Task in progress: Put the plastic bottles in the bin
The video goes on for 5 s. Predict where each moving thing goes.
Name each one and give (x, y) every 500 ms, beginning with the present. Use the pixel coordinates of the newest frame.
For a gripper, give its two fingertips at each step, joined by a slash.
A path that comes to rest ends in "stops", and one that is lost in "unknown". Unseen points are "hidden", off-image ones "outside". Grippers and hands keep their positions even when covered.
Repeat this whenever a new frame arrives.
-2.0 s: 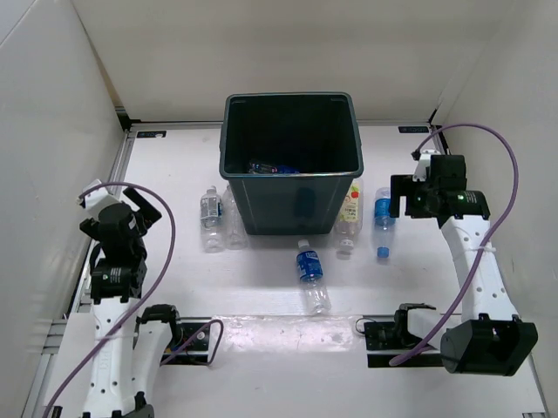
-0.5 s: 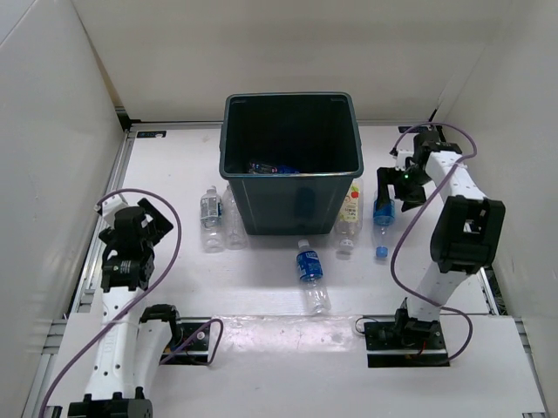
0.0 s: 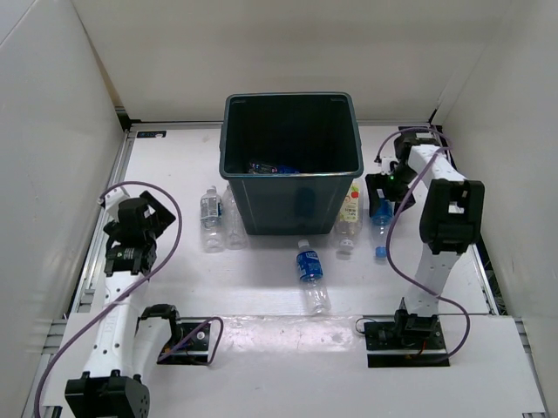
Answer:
blue-capped bottle with blue label: (381, 222) (378, 224) (403, 175) (432, 85) (379, 99) (317, 141) (277, 168) stops
robot's left gripper: (139, 232)/(162, 212) (145, 219)/(168, 200) (147, 205)/(170, 186) (148, 197)/(172, 180) (153, 197)/(177, 181) (153, 199)/(177, 184) (156, 203)/(181, 188) (157, 203)/(182, 188) stops
robot's right gripper: (372, 216)/(394, 215) (372, 223)/(386, 221) (402, 190)/(418, 190) (422, 87)/(439, 89) (342, 79)/(354, 70) (321, 120)/(339, 104) (376, 97)/(403, 98) (369, 170)/(389, 180) (353, 195)/(372, 203) (341, 204)/(361, 208) (350, 204)/(364, 207)

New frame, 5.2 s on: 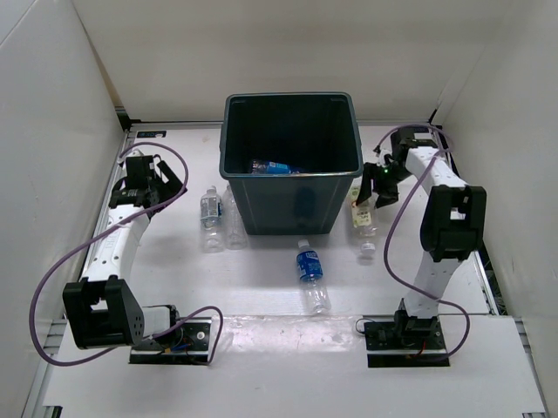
clear juice bottle with fruit label: (364, 219) (378, 216) (378, 216) (372, 219) (367, 223) (368, 225) (370, 226) (380, 212) (407, 150) (405, 78) (343, 83)
robot's right gripper: (359, 204)/(374, 208) (382, 197)/(391, 196) (366, 187)/(390, 185) (370, 201)/(389, 198) (366, 202)/(383, 199) (361, 219)/(377, 212) (362, 228)/(382, 221) (370, 220)/(390, 215) (398, 158)/(420, 157) (416, 74)/(437, 78) (341, 99)/(355, 87)

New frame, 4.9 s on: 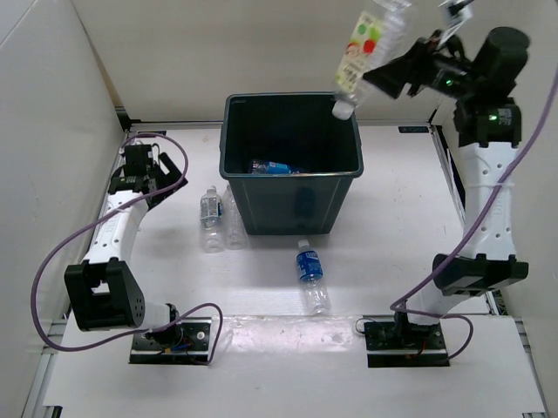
clear juice bottle with fruit label: (370, 50) (279, 162) (309, 167) stops
clear bottle with green and white label: (212, 219) (212, 219) (212, 219) (212, 219) (212, 219) (208, 217) (168, 156) (165, 97) (204, 44) (289, 122) (308, 141)
clear unlabelled bottle: (234, 218) (234, 218) (234, 218) (234, 218) (234, 218) (233, 218) (227, 218) (222, 219) stops
robot's left gripper: (159, 200)/(182, 183) (140, 199)/(160, 178) (181, 191)/(204, 178) (199, 212)/(222, 201) (199, 215)/(223, 205) (204, 220)/(221, 212) (168, 173)/(182, 163) (155, 103)/(169, 93) (186, 53)/(199, 45) (256, 76)/(273, 69) (183, 85)/(199, 70)
robot's right gripper: (364, 73)/(379, 65) (340, 107)/(363, 88) (342, 108)/(367, 92) (342, 116)/(366, 100) (341, 125)/(364, 115) (368, 117)/(392, 118) (390, 132)/(410, 147) (398, 157)/(415, 175) (407, 167)/(407, 167) (397, 154)/(412, 172) (396, 155)/(412, 173)

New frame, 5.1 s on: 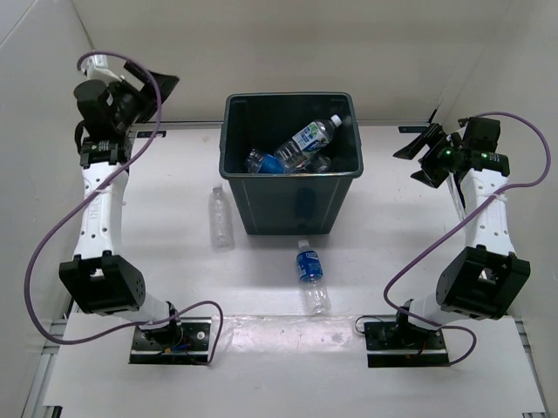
clear unlabelled bottle: (221, 218) (220, 219) (222, 219) (225, 218) (215, 202) (186, 158) (202, 88) (271, 141) (279, 171) stops
robot's left gripper: (164, 97)/(179, 79) (196, 184)/(214, 165) (207, 212)/(230, 199) (211, 222)/(234, 210) (208, 219)/(225, 210) (182, 172)/(199, 162) (166, 65)/(187, 60) (236, 85)/(265, 93) (165, 150)/(198, 146) (129, 210)/(161, 197) (127, 228)/(159, 213)
robot's right gripper: (396, 155)/(412, 174) (396, 155)/(412, 175) (396, 156)/(413, 175) (397, 157)/(413, 177) (397, 158)/(414, 178) (396, 159)/(413, 179) (399, 163)/(417, 182) (388, 183)/(412, 193) (353, 232)/(374, 230) (335, 263)/(354, 259) (326, 273)/(345, 266)

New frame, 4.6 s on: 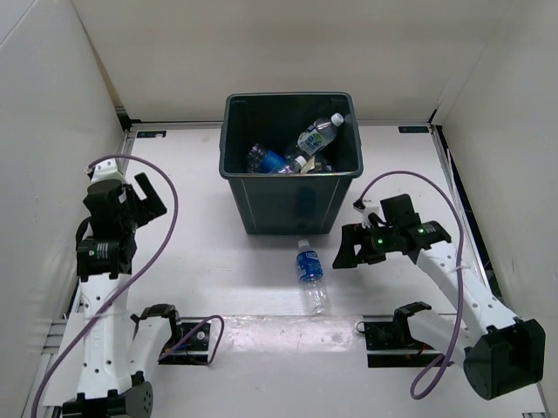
blue-capped bottle with blue label: (273, 163) (273, 163) (273, 163) (269, 159) (264, 156) (261, 154) stops
clear juice bottle with fruit label: (308, 172) (308, 172) (308, 172) (303, 169) (298, 166) (295, 163) stops
clear bottle with green and white label: (313, 140) (313, 140) (313, 140) (309, 139) (304, 138) (301, 134) stops
clear unlabelled bottle: (278, 172) (278, 172) (278, 172) (273, 171) (268, 168) (265, 165) stops
white-capped bottle with blue label: (312, 278) (312, 278) (312, 278) (312, 278) (314, 277) (321, 275) (333, 264) (367, 172) (324, 111) (266, 129) (248, 148)
dark green bin: (290, 161) (290, 161) (290, 161) (282, 159) (275, 156) (271, 154) stops
robot's left gripper: (125, 212)/(157, 198) (128, 235)/(160, 221) (129, 253)/(161, 241) (126, 263)/(157, 249) (123, 266)/(153, 250) (122, 267)/(153, 250) (122, 268)/(152, 250) (126, 263)/(156, 247) stops
robot's right gripper: (333, 265)/(353, 261) (325, 275)/(343, 268) (323, 280)/(342, 273) (321, 283)/(340, 275) (309, 277)/(329, 269) (306, 277)/(323, 271) (317, 272)/(332, 267) (372, 181)/(391, 183) (320, 94)/(338, 84) (284, 104)/(313, 87) (394, 154)/(424, 159)

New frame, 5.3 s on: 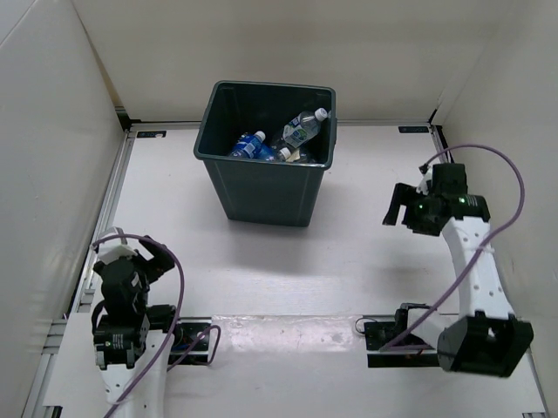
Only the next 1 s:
robot's left gripper: (133, 261)/(162, 245) (146, 256)/(173, 240) (114, 275)/(135, 247)
robot's right gripper: (385, 222)/(412, 229) (392, 222)/(420, 231) (392, 228)/(419, 240)

